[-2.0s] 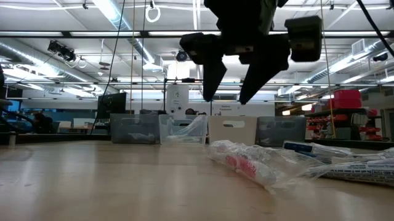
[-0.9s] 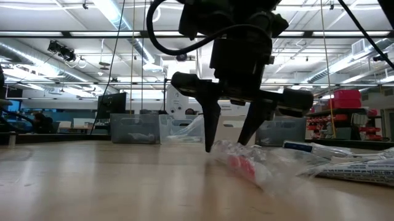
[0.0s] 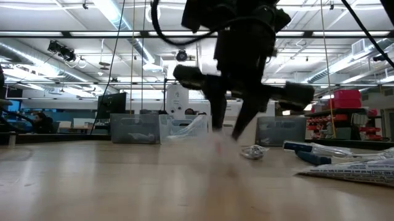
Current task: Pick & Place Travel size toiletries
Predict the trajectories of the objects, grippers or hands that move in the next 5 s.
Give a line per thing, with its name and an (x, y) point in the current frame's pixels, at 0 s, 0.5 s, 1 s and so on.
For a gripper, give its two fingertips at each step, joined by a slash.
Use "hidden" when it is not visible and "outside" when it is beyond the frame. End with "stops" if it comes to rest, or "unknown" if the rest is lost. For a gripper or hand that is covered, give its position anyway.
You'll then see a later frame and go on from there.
pink toiletry in clear wrapper: (212, 152) (195, 126) (182, 72) (167, 50) (180, 66) (187, 65) (190, 78) (188, 91) (188, 105) (186, 118) (185, 131)
robot's right gripper: (229, 139)/(217, 136) (227, 127)/(215, 124) (218, 91)/(209, 89) (204, 70)/(201, 69) (204, 78)/(204, 78) (202, 76)/(204, 77) (199, 79)/(202, 82) (193, 94)/(197, 97) (192, 100)/(197, 103) (191, 97)/(201, 106) (191, 98)/(200, 106)

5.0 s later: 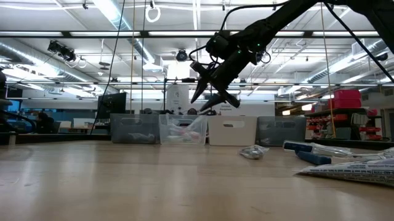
robot's right gripper: (191, 98)/(200, 106) (196, 91)/(198, 93) (201, 65)/(202, 66) (205, 38)/(205, 39) (233, 19)/(233, 19) (282, 22)/(282, 22) (299, 40)/(299, 41) (305, 64)/(305, 64) (316, 66)/(314, 67) (299, 39)/(289, 43) (297, 47)/(273, 52)

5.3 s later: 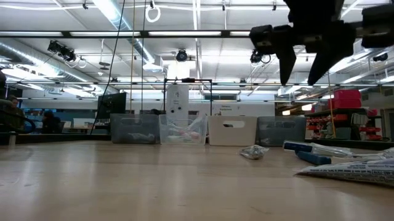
blue disposable razor: (307, 154) (307, 154) (307, 154) (308, 154) (308, 155) (310, 149) (297, 113) (258, 89) (232, 79) (225, 74) (228, 93)
robot's right gripper: (311, 71)/(284, 72) (325, 116)/(298, 115) (318, 140)/(294, 137) (317, 148)/(297, 145) (314, 150)/(305, 149) (316, 148)/(309, 147) (306, 109)/(299, 109) (267, 85)/(262, 85) (233, 73)/(232, 73) (229, 69)/(229, 70) (227, 91)/(229, 92)

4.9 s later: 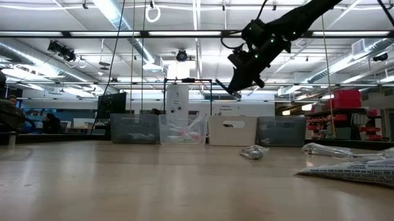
blue disposable razor: (228, 90) (229, 103) (229, 117) (229, 127) stops
robot's right gripper: (228, 86)/(230, 87) (228, 102)/(229, 103) (226, 101)/(232, 105) (221, 71)/(225, 76) (216, 40)/(217, 43) outside/(219, 1) outside outside (310, 33)/(309, 33) (321, 80)/(315, 79) (353, 109)/(324, 107)

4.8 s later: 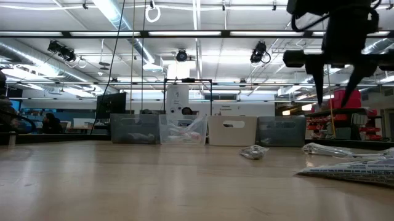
wrapped silver nail clipper: (326, 150) (326, 150) (326, 150) (325, 150) (320, 150) (320, 150) (323, 149) (325, 148) (321, 136) (296, 93) (270, 55)
robot's right gripper: (344, 98)/(323, 96) (353, 124)/(320, 121) (341, 124)/(310, 121) (336, 142)/(308, 140) (338, 130)/(314, 129) (333, 141)/(312, 140) (327, 143)/(309, 142) (328, 146)/(321, 146) (325, 136)/(318, 136) (305, 96)/(298, 95) (273, 57)/(270, 56)

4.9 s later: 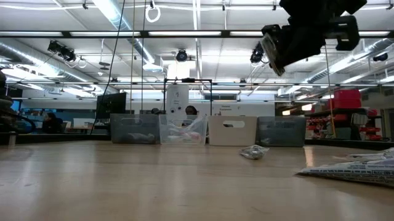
wrapped silver nail clipper: (272, 55) (267, 60) (273, 74) (274, 96) (275, 115) (274, 128) (272, 139) stops
robot's right gripper: (277, 59)/(272, 59) (269, 62)/(268, 61) (277, 70)/(278, 70) (276, 84)/(278, 85) (276, 111)/(279, 112) (274, 113)/(281, 113) (274, 104)/(283, 105) (265, 84)/(269, 86) (252, 32)/(252, 34) (256, 6)/(255, 7) outside/(248, 8)

